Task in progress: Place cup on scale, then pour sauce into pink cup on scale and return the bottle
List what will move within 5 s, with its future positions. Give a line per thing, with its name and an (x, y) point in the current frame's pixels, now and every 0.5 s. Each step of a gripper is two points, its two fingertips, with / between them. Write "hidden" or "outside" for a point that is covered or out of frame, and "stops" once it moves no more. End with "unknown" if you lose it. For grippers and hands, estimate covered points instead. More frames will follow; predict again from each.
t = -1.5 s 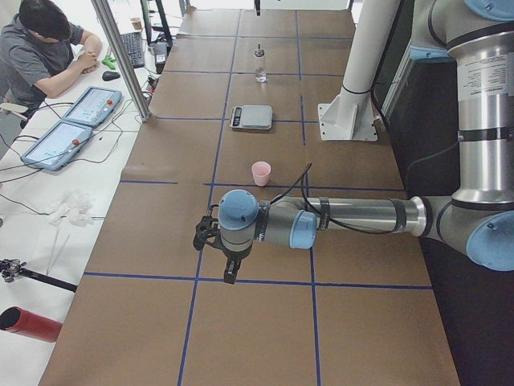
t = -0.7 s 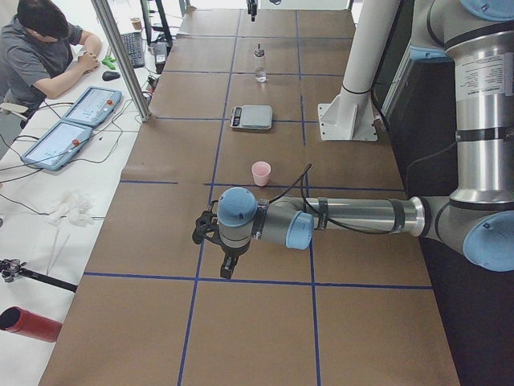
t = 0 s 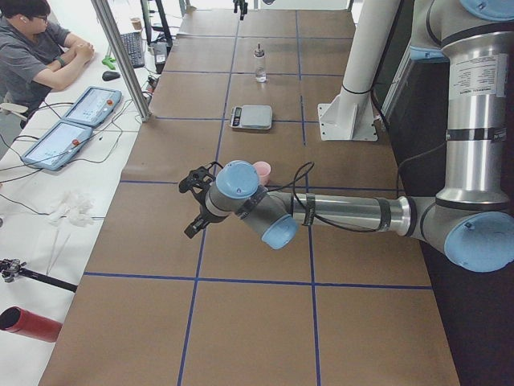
pink cup: (261, 174) (261, 174) (261, 174) (261, 174) (261, 174) (261, 173) (261, 173) (260, 169) (258, 161) (256, 144) (254, 127)
robot's left gripper: (193, 232)/(214, 213) (188, 212)/(211, 196) (212, 187)/(228, 168) (240, 170)/(244, 152) (249, 178)/(250, 168) (255, 181)/(256, 171) (261, 181)/(262, 173) (262, 177)/(262, 177) (258, 166)/(258, 165) (251, 129)/(251, 129) (247, 112)/(247, 112)

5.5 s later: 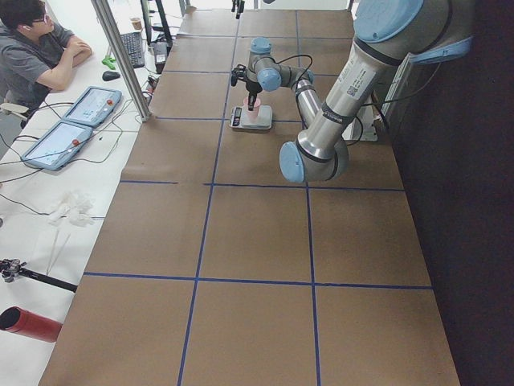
robot's left gripper: (251, 110)/(251, 110) (254, 110)/(254, 110) (254, 113)/(256, 105) (244, 121)/(253, 108) (203, 172)/(217, 157) (176, 271)/(193, 246) (196, 302)/(211, 271) (201, 301)/(215, 270) (208, 298)/(220, 267) (208, 293)/(220, 262) (207, 290)/(220, 259)
robot's right gripper: (238, 20)/(234, 13) (238, 20)/(234, 13) (238, 20)/(234, 13) (239, 20)/(234, 14) (241, 24)/(238, 20) (249, 38)/(247, 35) (263, 45)/(263, 40) (276, 55)/(276, 48) (277, 65)/(277, 58) (273, 75)/(272, 68) (271, 77)/(270, 70)

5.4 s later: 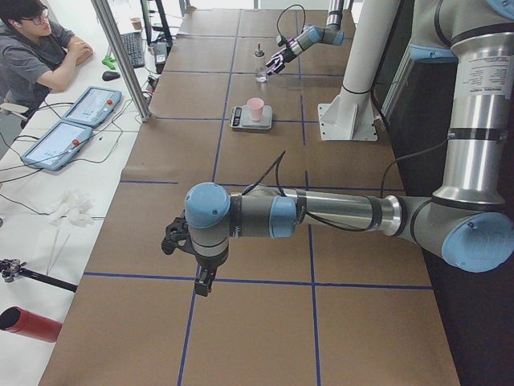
clear glass sauce bottle: (260, 65) (260, 65) (260, 65) (259, 64) (257, 63) (255, 63) (250, 64) (248, 65) (246, 65) stops
robot's right gripper: (268, 75)/(267, 68) (264, 72)/(263, 63) (258, 73)/(257, 64) (255, 73)/(255, 63) (253, 71)/(253, 64) (251, 68)/(250, 61) (246, 72)/(244, 64) (244, 76)/(242, 67) (243, 77)/(240, 67) (240, 76)/(237, 63) (240, 75)/(237, 63)

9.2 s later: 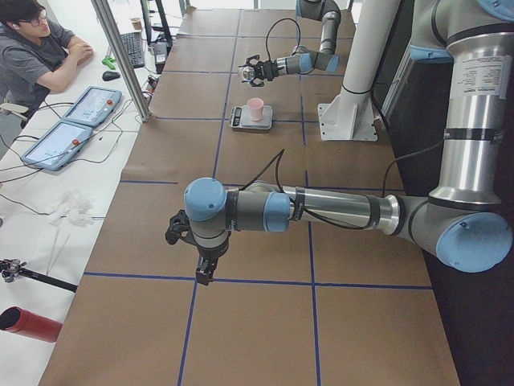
clear glass sauce bottle: (247, 74) (248, 69) (249, 65) (252, 60) (255, 57) (255, 60) (256, 63) stops
robot's right gripper: (242, 81)/(239, 68) (240, 80)/(238, 68) (245, 73)/(243, 65) (248, 67)/(247, 60) (251, 63)/(250, 57) (251, 68)/(250, 62) (251, 70)/(251, 64) (253, 71)/(252, 62) (254, 70)/(253, 61) (259, 73)/(258, 63) (269, 70)/(267, 62)

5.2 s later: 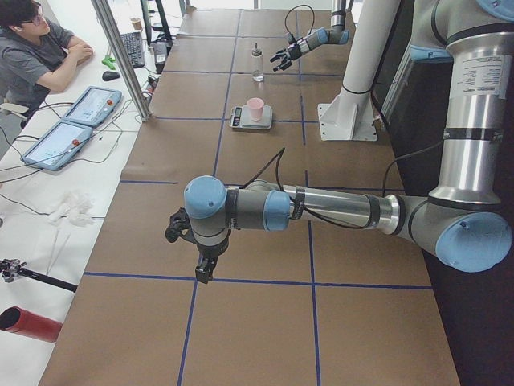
robot's right gripper: (273, 70)/(271, 62) (274, 63)/(270, 55) (259, 51)/(255, 42) (247, 36)/(244, 27) (245, 19)/(243, 11) (252, 7)/outside (259, 6)/outside stops

